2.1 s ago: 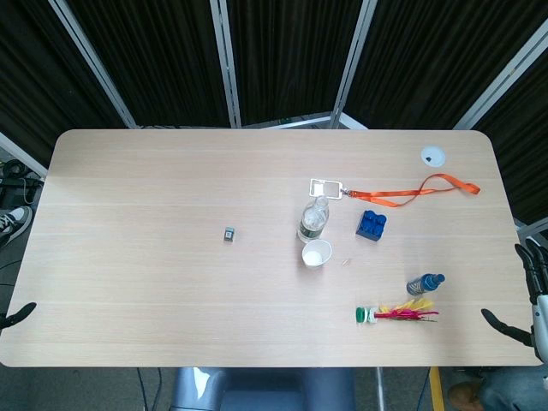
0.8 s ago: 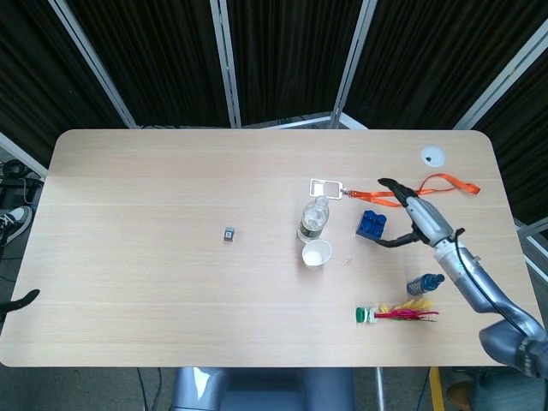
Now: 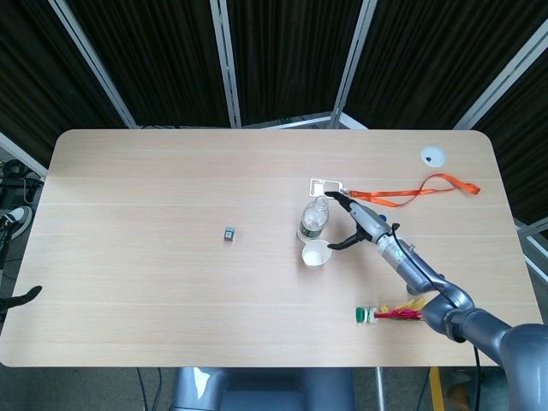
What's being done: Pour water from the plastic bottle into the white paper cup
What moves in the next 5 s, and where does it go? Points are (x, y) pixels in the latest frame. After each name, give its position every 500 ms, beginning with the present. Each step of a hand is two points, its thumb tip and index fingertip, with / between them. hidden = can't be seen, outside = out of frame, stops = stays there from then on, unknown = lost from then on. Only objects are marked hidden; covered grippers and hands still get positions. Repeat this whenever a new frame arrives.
clear plastic water bottle: (313, 220) (313, 220) (313, 220) (312, 219) (315, 212) (329, 199) (365, 211) (366, 231) (375, 221) (374, 218) (373, 217)
right robot hand: (328, 246)/(325, 193) (315, 239)/(316, 188) (303, 234)/(307, 187) (297, 231)/(301, 195) (298, 216)/(303, 200) (311, 206)/(315, 188) (351, 223)/(350, 196) (359, 248)/(351, 219) (364, 240)/(354, 210) (362, 237)/(352, 206) (359, 236)/(350, 206)

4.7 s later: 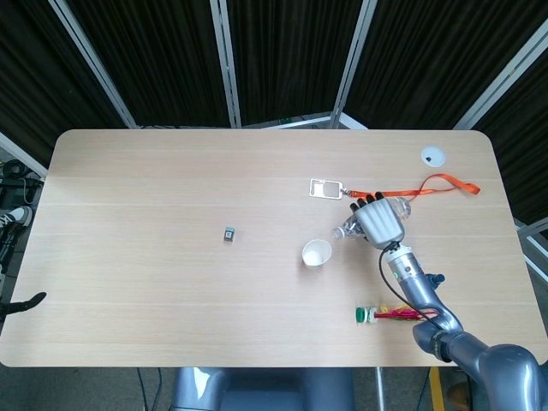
clear plastic water bottle: (374, 217) (373, 217) (373, 216) (373, 216) (374, 216) (373, 218) (369, 219) (370, 226) (372, 235) (367, 241) (362, 245)
right robot hand: (361, 236)/(351, 206) (358, 236)/(350, 206) (356, 236)/(349, 206) (356, 235)/(348, 205) (357, 235)/(349, 206) (358, 237)/(349, 206) (357, 234)/(353, 204) (355, 236)/(356, 213) (352, 241)/(357, 224) (348, 246)/(353, 229) (343, 249)/(349, 233)

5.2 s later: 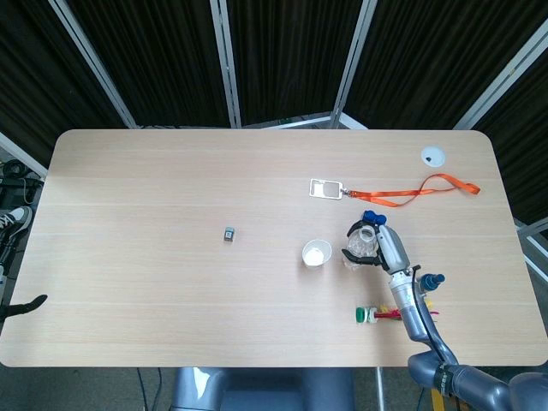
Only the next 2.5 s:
right robot hand: (342, 250)/(348, 235) (341, 252)/(347, 237) (341, 253)/(347, 233) (341, 258)/(350, 220) (351, 267)/(363, 209) (361, 274)/(370, 212)

